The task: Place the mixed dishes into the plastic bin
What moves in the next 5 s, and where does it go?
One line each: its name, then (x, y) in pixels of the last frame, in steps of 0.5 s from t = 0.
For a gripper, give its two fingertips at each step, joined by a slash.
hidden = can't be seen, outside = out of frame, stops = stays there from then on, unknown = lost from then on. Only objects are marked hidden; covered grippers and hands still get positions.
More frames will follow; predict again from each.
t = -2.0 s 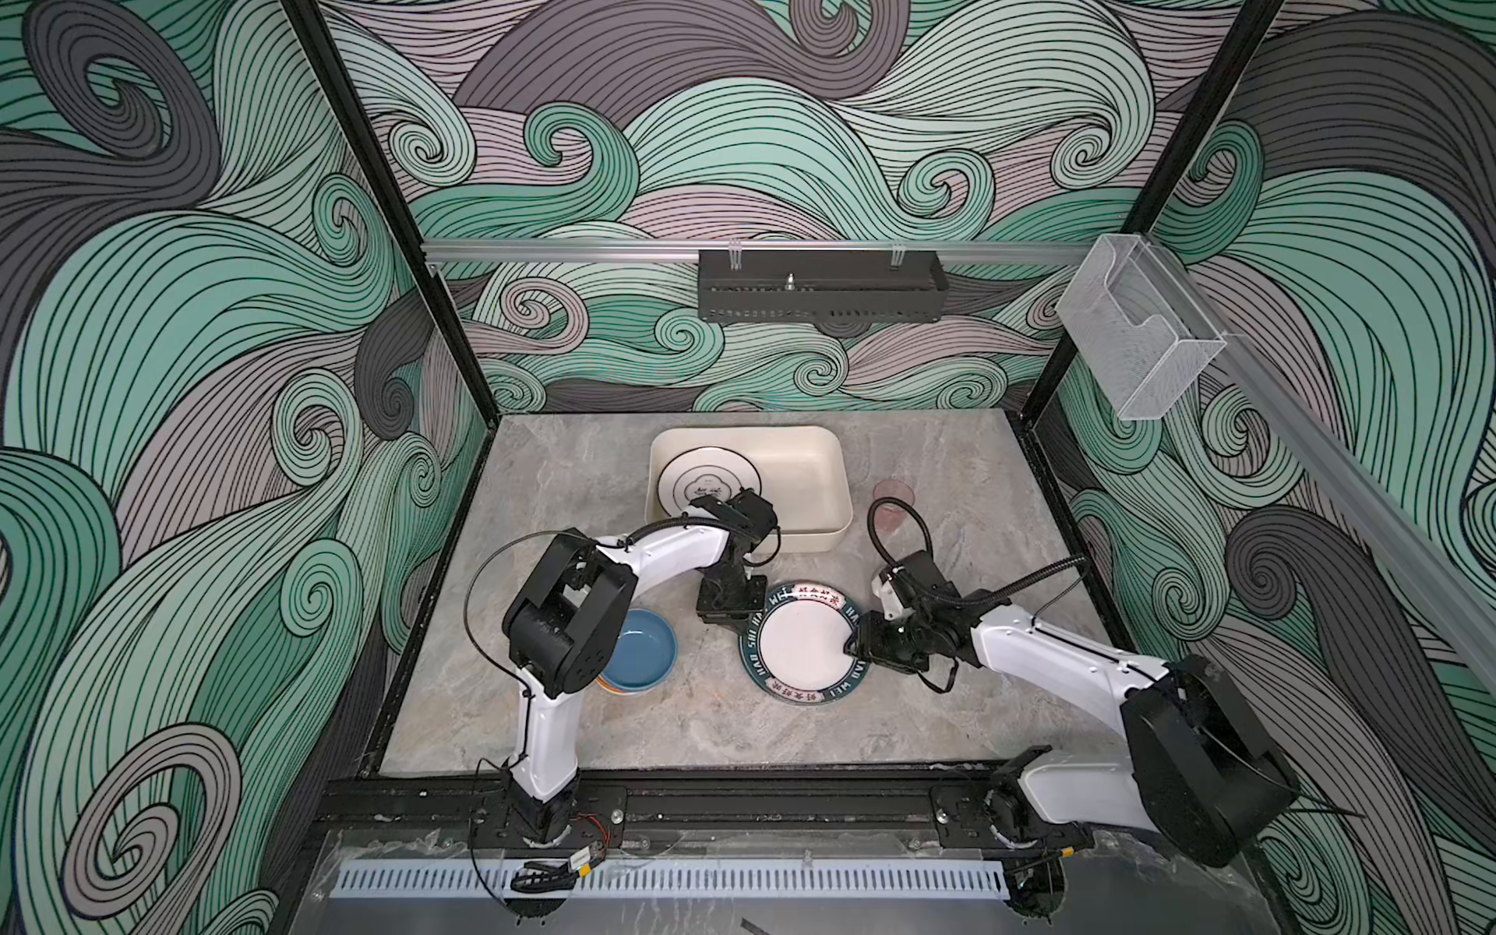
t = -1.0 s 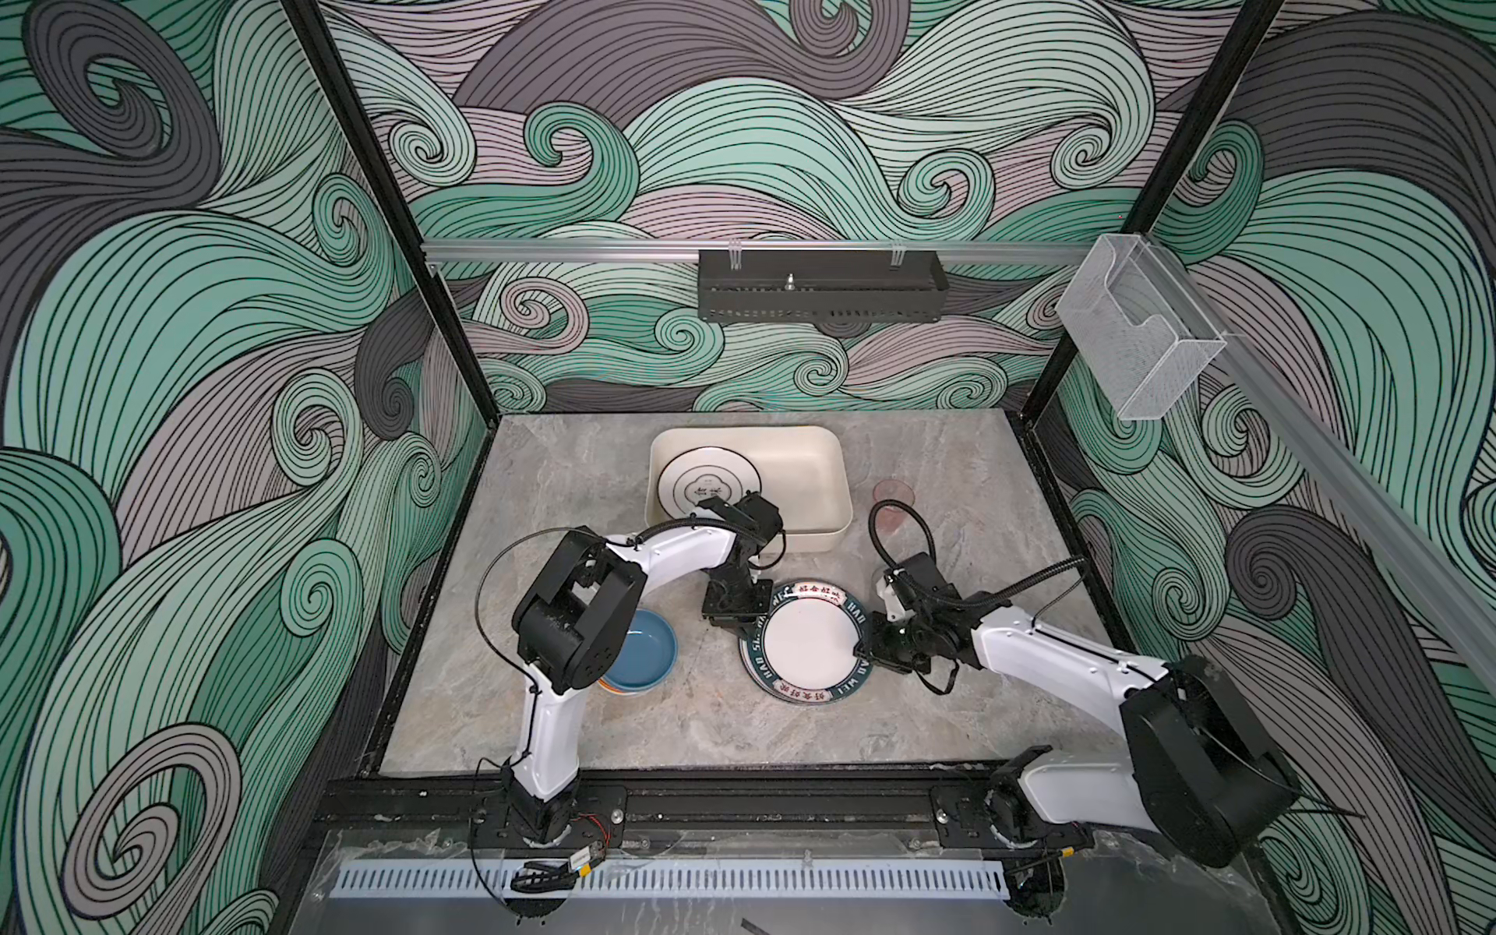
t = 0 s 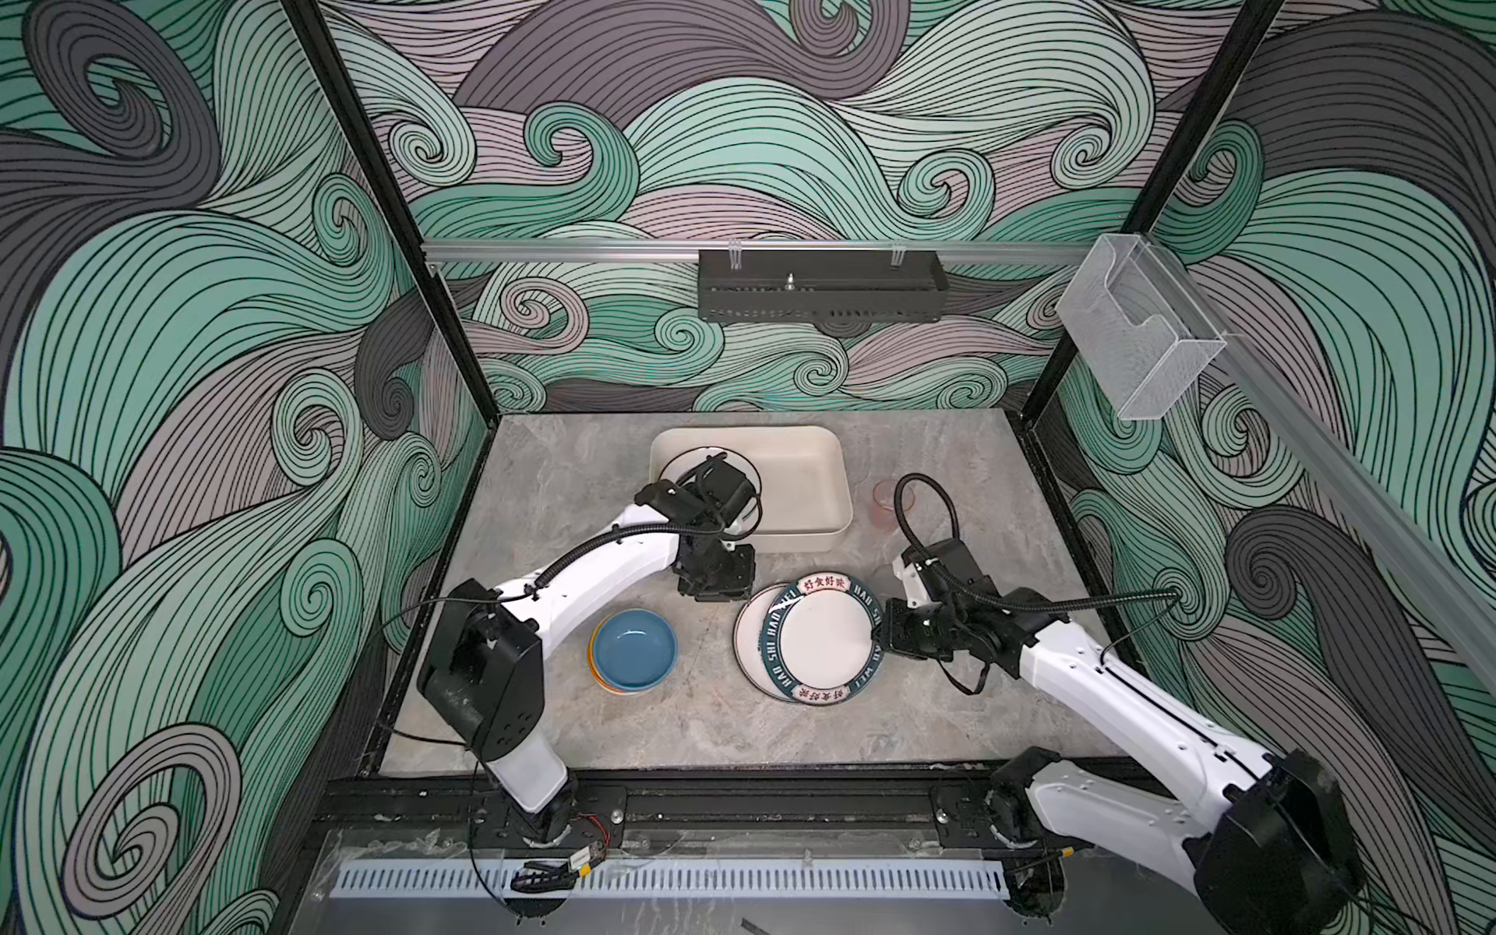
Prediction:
white plate with dark green rim: (823, 638) (800, 585) (776, 531) (752, 492) (734, 475) (727, 476) (723, 477) (718, 482) stops
robot's left gripper: (729, 595)/(748, 594) (683, 565)/(712, 558) (642, 552)/(675, 537) (623, 549)/(655, 529) (620, 553)/(650, 532) (621, 558)/(649, 536) (623, 559)/(651, 537) (621, 563)/(649, 540) (623, 566)/(650, 543) (625, 567)/(652, 544) (653, 574)/(678, 557)
robot's right gripper: (873, 636)/(875, 637) (865, 591)/(867, 591) (826, 530)/(828, 530) (795, 487)/(797, 488) (776, 478)/(778, 478) (768, 480)/(769, 481) (762, 482)/(764, 484) (757, 483)/(762, 487) (747, 492)/(761, 500) (762, 500)/(781, 507) (787, 506)/(807, 512)

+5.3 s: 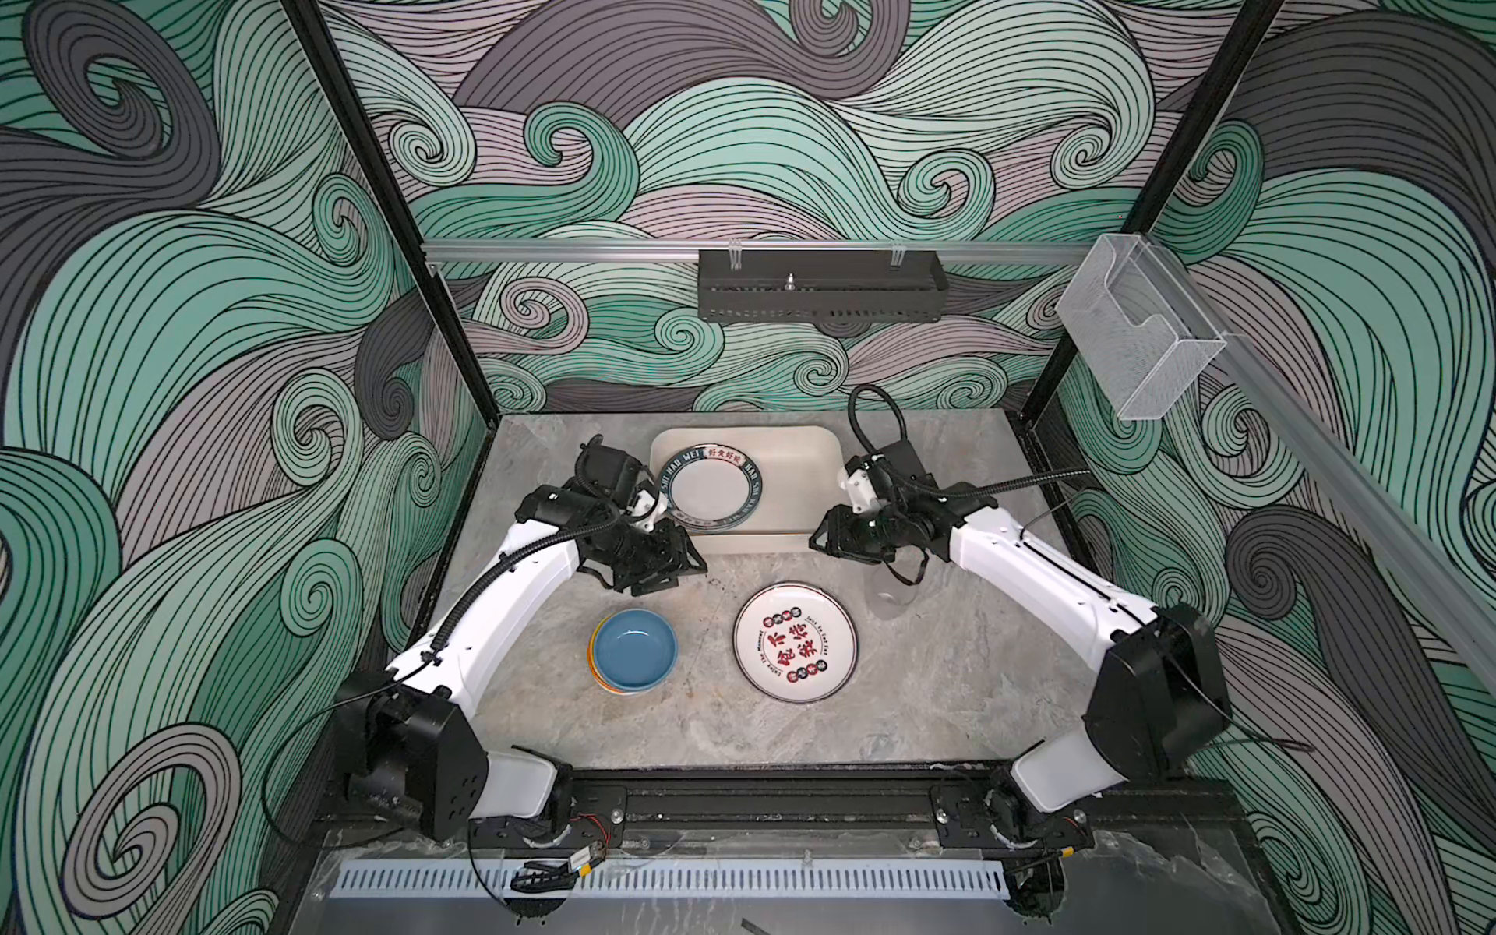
white plate with red characters: (795, 643) (795, 643) (795, 643) (795, 643) (797, 643) (800, 643) (797, 641) (801, 643) (811, 647) (817, 634) (810, 603)
robot's left gripper: (679, 580)/(706, 567) (706, 596)/(733, 588) (719, 616)/(745, 611) (725, 626)/(748, 622) (731, 632)/(748, 629) (736, 633)/(747, 631) (736, 634)/(744, 632) (728, 637)/(738, 636) (728, 620)/(743, 618) (718, 596)/(739, 593) (700, 572)/(725, 565)
robot's right gripper: (810, 544)/(831, 548) (840, 597)/(861, 600) (853, 634)/(874, 637) (856, 653)/(878, 658) (852, 655)/(874, 660) (846, 652)/(863, 658) (843, 648)/(852, 651) (842, 640)/(845, 641) (859, 642)/(861, 643) (871, 630)/(873, 631) (868, 598)/(870, 599)

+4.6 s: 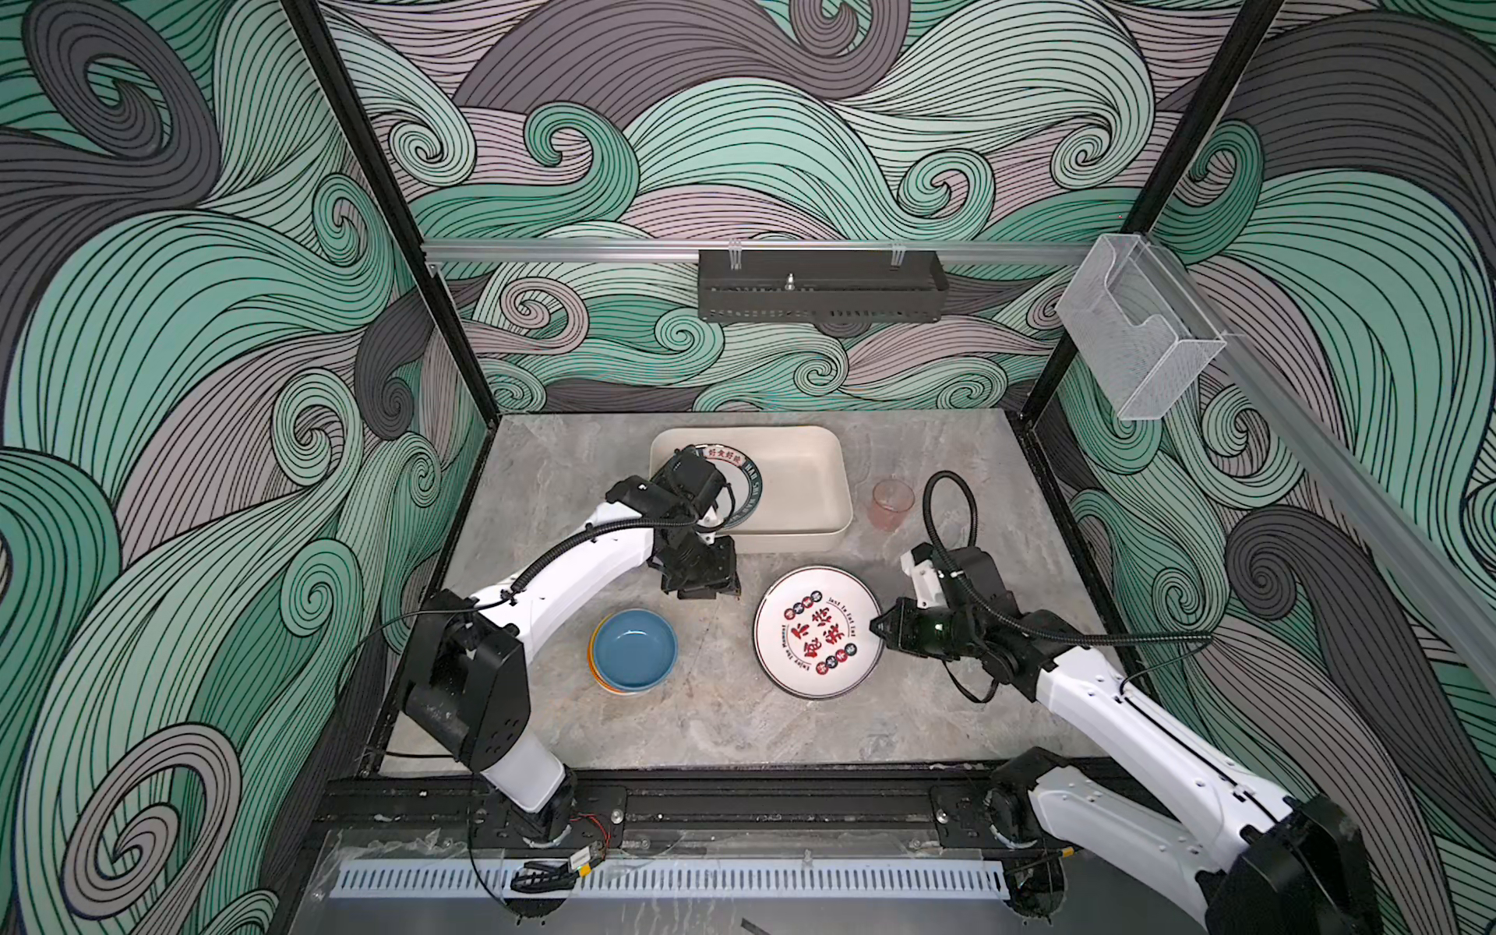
white plate with red characters: (818, 631) (808, 596) (791, 547) (772, 503) (757, 483) (743, 479) (732, 482) (724, 484) (717, 486) stops
robot's left gripper: (716, 592)/(738, 588) (693, 567)/(718, 559) (661, 545)/(686, 533) (643, 534)/(667, 518) (635, 531)/(658, 514) (637, 538)/(659, 521) (635, 546)/(656, 528) (631, 548)/(652, 530) (631, 550)/(652, 532) (627, 558)/(648, 539) (620, 565)/(641, 546)
robot's right gripper: (871, 626)/(874, 627) (866, 593)/(868, 594) (846, 547)/(848, 548) (821, 499)/(823, 500) (804, 483)/(805, 484) (786, 479)/(788, 480) (772, 483)/(774, 484) (767, 483)/(769, 484) (757, 485)/(763, 490) (746, 487)/(761, 496) (759, 505)/(777, 511)

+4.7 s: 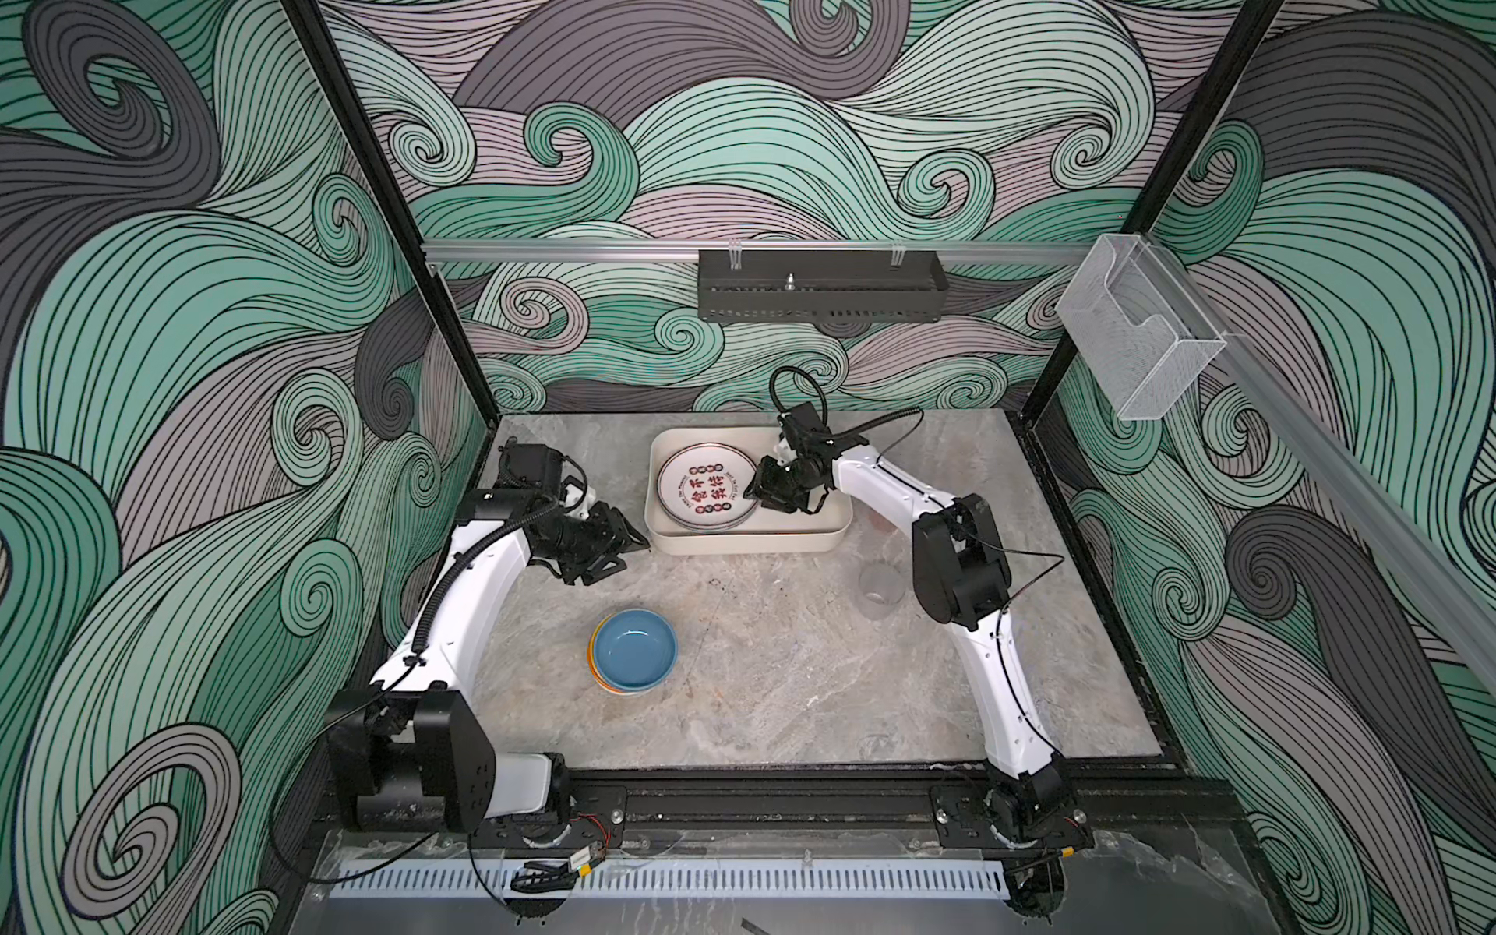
blue bowl: (633, 647) (633, 647) (633, 647) (633, 647) (633, 647) (633, 647) (633, 647) (633, 647) (638, 643) (652, 622) (693, 581)
robot's left gripper: (624, 561)/(646, 542) (613, 576)/(636, 557) (596, 595)/(622, 577) (583, 637)/(611, 616) (584, 654)/(610, 633) (586, 654)/(611, 633) (587, 652)/(611, 633) (590, 650)/(611, 633) (591, 648)/(613, 631) (585, 625)/(608, 607) (588, 616)/(610, 598)
robot's right gripper: (746, 494)/(763, 502) (766, 496)/(785, 502) (761, 523)/(783, 527) (726, 571)/(748, 570) (674, 617)/(696, 614) (659, 627)/(680, 623) (661, 633)/(682, 629) (663, 631)/(673, 629) (671, 636)/(672, 635) (681, 613)/(683, 612) (721, 580)/(723, 579)

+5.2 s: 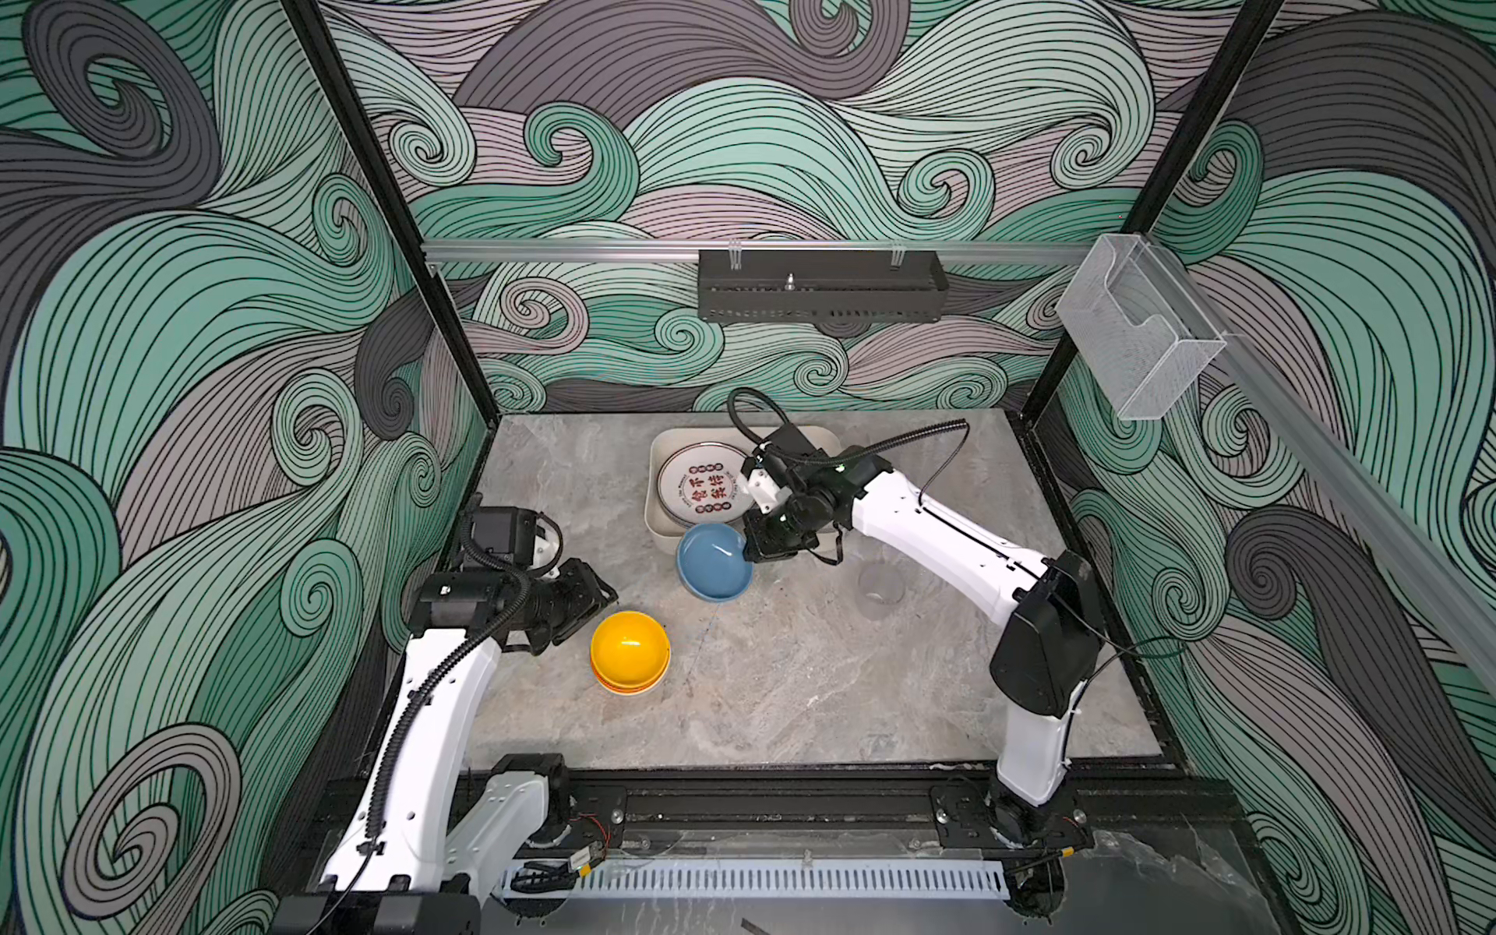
blue bowl: (715, 561) (778, 491) (795, 467) stops
robot's left gripper: (593, 610)/(614, 593) (597, 606)/(618, 588) (598, 606)/(619, 589) (598, 612)/(619, 594) (598, 613)/(620, 596) (600, 616)/(621, 599) (600, 617)/(621, 599) (598, 613)/(620, 596) (582, 638)/(606, 620) (576, 655)/(598, 639) (586, 659)/(604, 649)
robot's right gripper: (748, 556)/(749, 555) (809, 494)/(811, 494) (830, 470)/(831, 470) (824, 465)/(826, 465) (826, 464)/(828, 464) (827, 469)/(829, 470) (822, 465)/(831, 468) (834, 438)/(849, 442) (808, 488)/(826, 491) (786, 573)/(804, 571) (781, 595)/(798, 591)

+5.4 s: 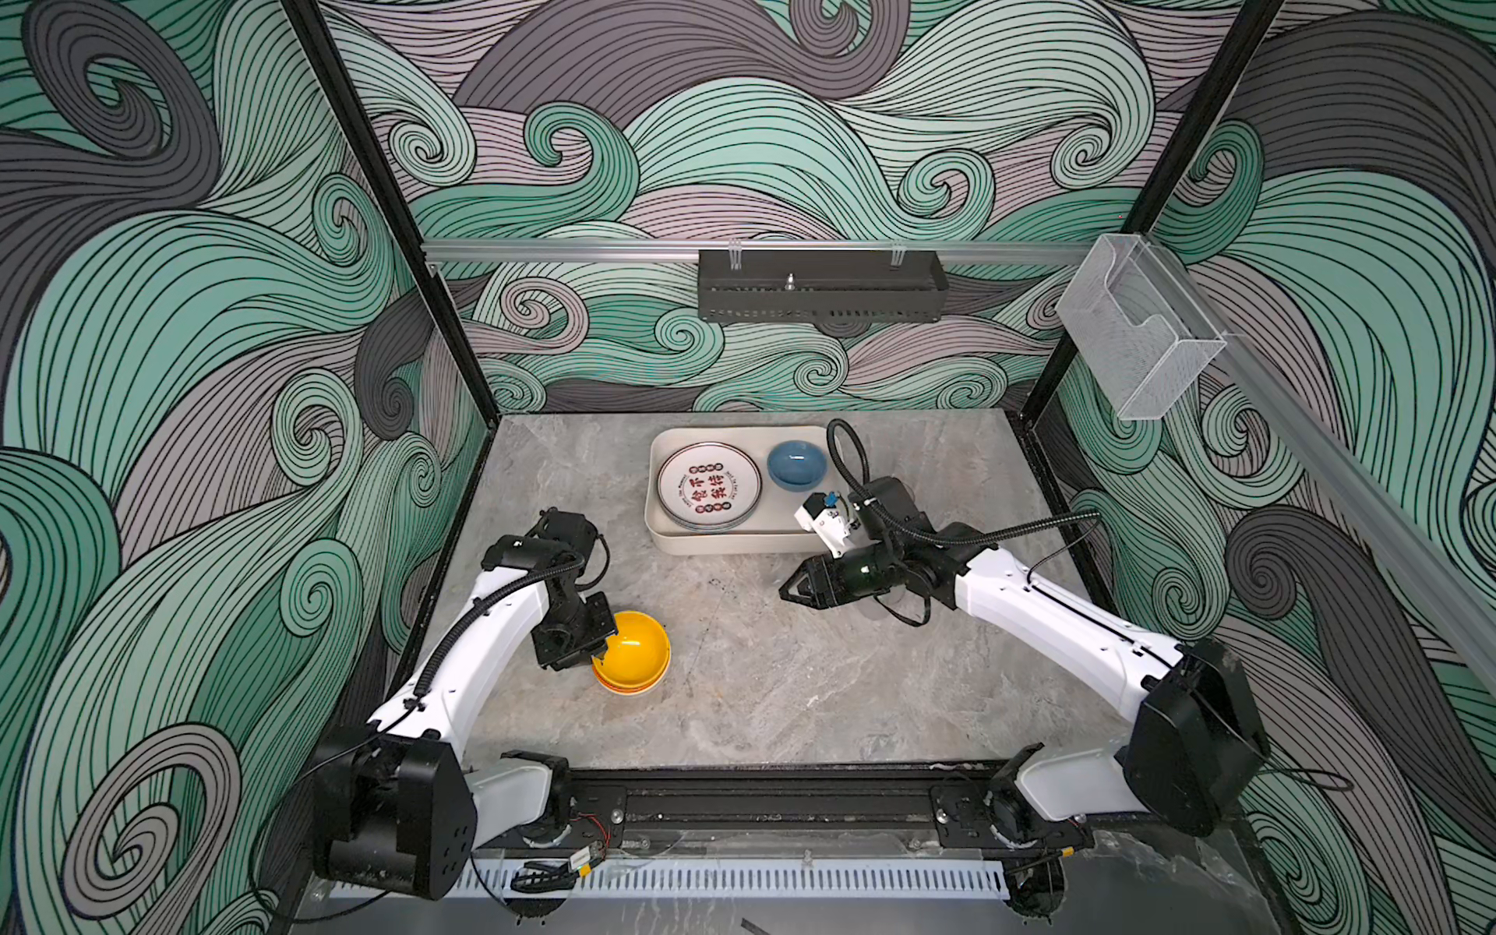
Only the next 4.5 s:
yellow bowl: (629, 650) (633, 644) (643, 619) (675, 592) (709, 577) (724, 575) (735, 564) (757, 529) (785, 480) (795, 459)
robot's left gripper: (592, 658)/(601, 653) (597, 658)/(598, 658) (604, 635)/(605, 635) (638, 603)/(639, 602) (674, 583)/(675, 583) (684, 583)/(684, 583) (684, 570)/(702, 565) (656, 569)/(682, 562) (628, 605)/(654, 596) (615, 622)/(642, 612)
robot's right gripper: (781, 595)/(797, 591) (781, 594)/(798, 590) (783, 592)/(801, 589) (768, 565)/(789, 564) (747, 564)/(769, 564) (744, 566)/(752, 566) (761, 560)/(764, 559) (786, 524)/(789, 523) (813, 475)/(816, 474) (823, 457)/(826, 457)

